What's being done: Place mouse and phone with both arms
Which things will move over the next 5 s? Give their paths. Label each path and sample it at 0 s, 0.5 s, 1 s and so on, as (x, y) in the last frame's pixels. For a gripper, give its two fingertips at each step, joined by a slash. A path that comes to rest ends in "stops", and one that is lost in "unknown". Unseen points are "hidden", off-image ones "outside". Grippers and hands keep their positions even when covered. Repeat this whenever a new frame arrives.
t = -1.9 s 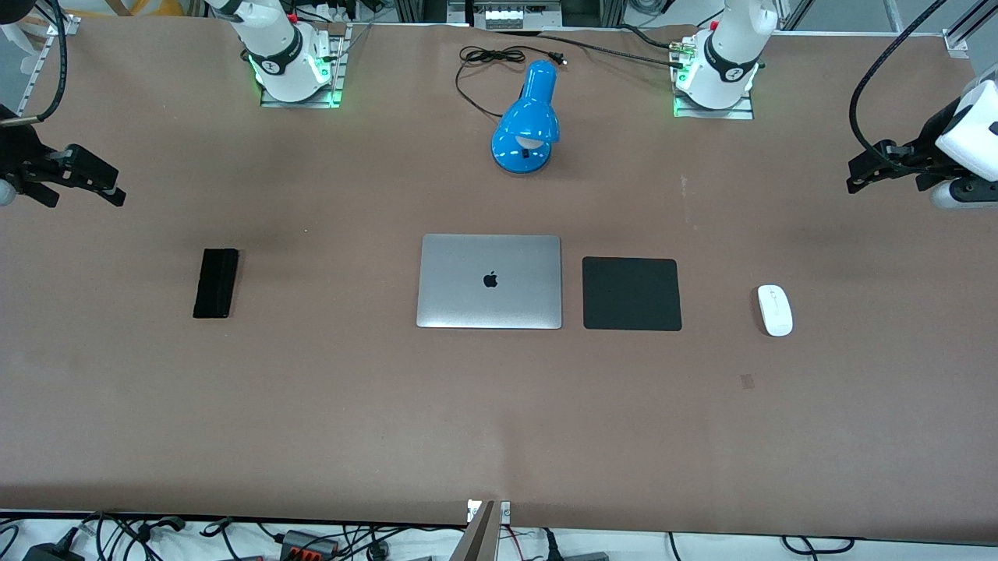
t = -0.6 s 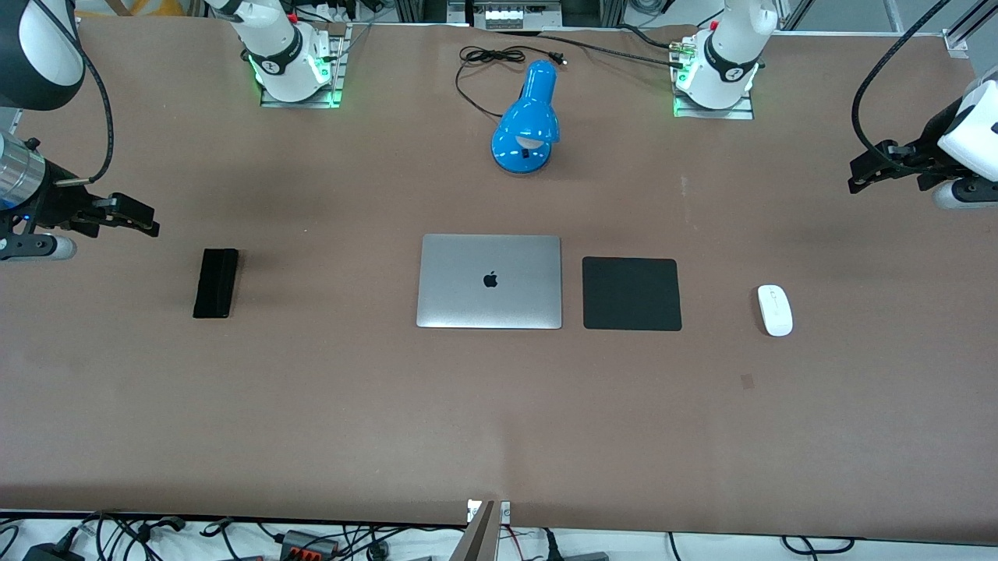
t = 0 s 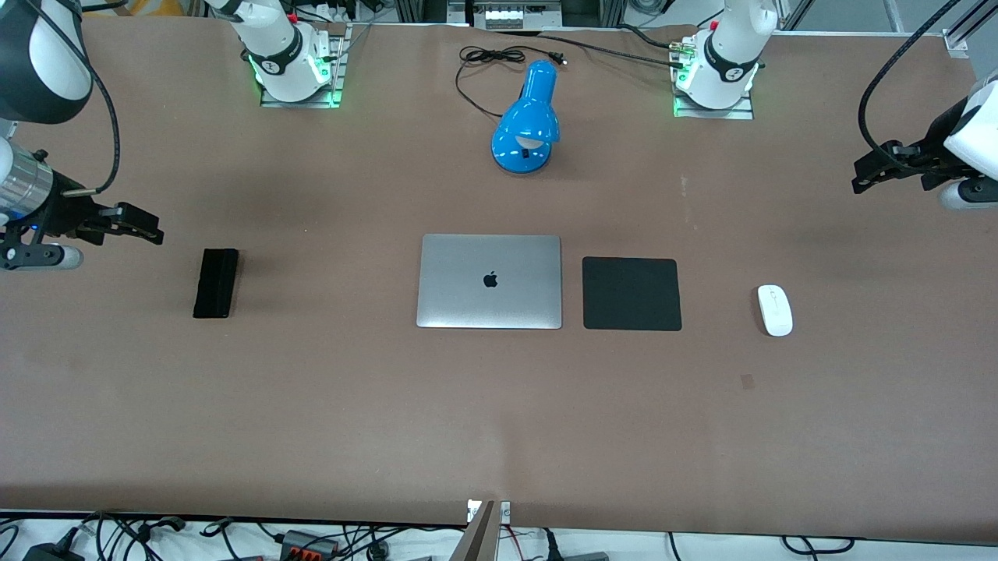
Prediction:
black smartphone: (217, 282) (217, 282) (217, 282) (217, 282) (217, 282) (217, 282) (217, 282) (217, 284) (218, 286) (243, 291) (309, 293)
white computer mouse: (775, 310) (775, 310) (775, 310) (775, 310) (775, 310) (775, 310) (783, 310) (799, 308) (812, 305) stops
robot's left gripper: (856, 188)/(920, 185) (856, 188)/(919, 186) (793, 254)/(846, 252) (775, 317)/(820, 315) (758, 320)/(799, 319) (761, 316)/(791, 315) (765, 320)/(791, 319) (796, 311)/(826, 309) (806, 308)/(838, 306) (801, 308)/(833, 307) (798, 308)/(830, 307)
robot's right gripper: (104, 240)/(158, 239) (128, 266)/(179, 266) (149, 284)/(195, 287) (167, 295)/(208, 299) (185, 289)/(224, 294) (192, 283)/(230, 288) (193, 279)/(231, 285) (196, 277)/(233, 282) (203, 276)/(234, 280) (219, 290)/(252, 290) (291, 290)/(323, 293)

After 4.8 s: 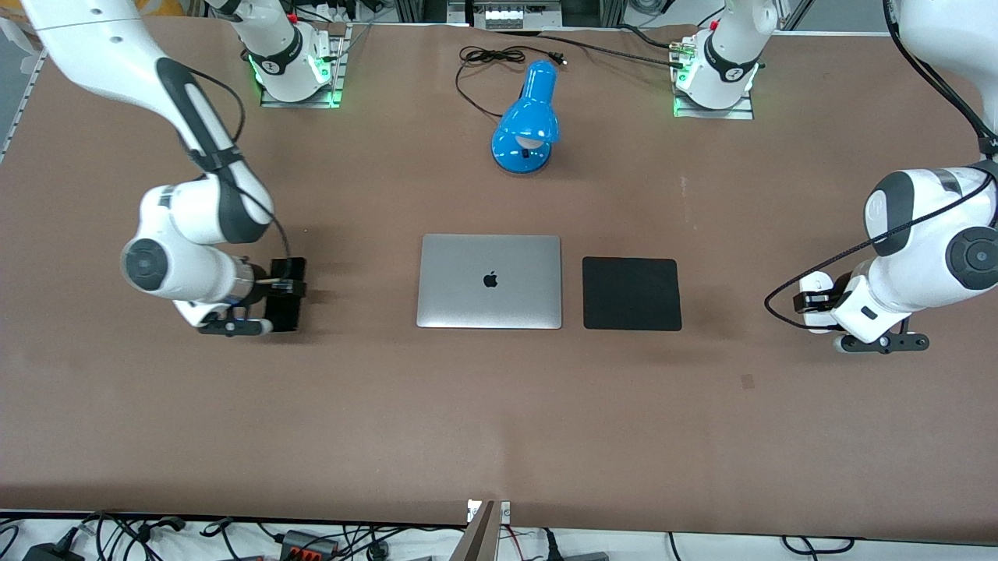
black smartphone: (284, 295) (348, 290) (361, 288) (376, 285) stops
white computer mouse: (819, 302) (814, 302) (808, 302) (735, 298) (694, 296) (653, 295) (638, 295) stops
robot's left gripper: (800, 308)/(831, 307) (796, 308)/(828, 308) (792, 308)/(823, 308) (713, 302)/(743, 303) (624, 297)/(650, 295) (624, 299)/(650, 298) (624, 306)/(665, 303) (654, 302)/(700, 299) (714, 300)/(766, 301) (777, 263)/(834, 266) (832, 191)/(893, 199)
robot's right gripper: (270, 291)/(302, 292) (330, 285)/(363, 289) (343, 284)/(375, 287) (358, 280)/(390, 281) (356, 280)/(388, 282) (359, 278)/(391, 280) (358, 282)/(394, 284) (312, 297)/(359, 302) (208, 286)/(260, 298) (68, 272)/(131, 274) (21, 243)/(90, 245)

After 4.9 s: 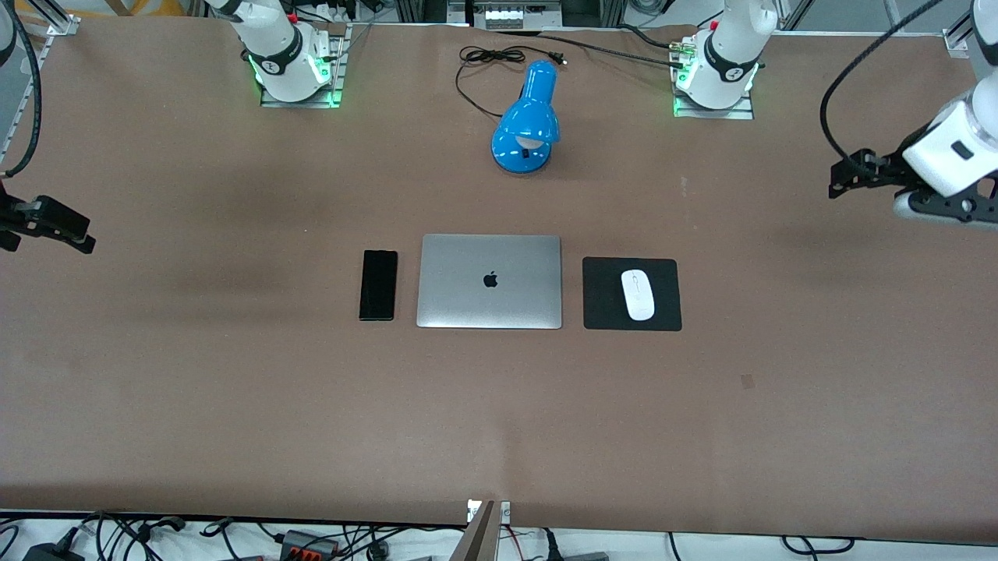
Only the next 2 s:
robot's left gripper: (831, 196)/(891, 204) (846, 187)/(908, 194) (857, 188)/(919, 194) (859, 197)/(921, 203) (855, 203)/(916, 209)
robot's right gripper: (20, 246)/(89, 248) (48, 213)/(112, 216) (48, 208)/(111, 211) (48, 201)/(112, 204) (42, 198)/(105, 202)

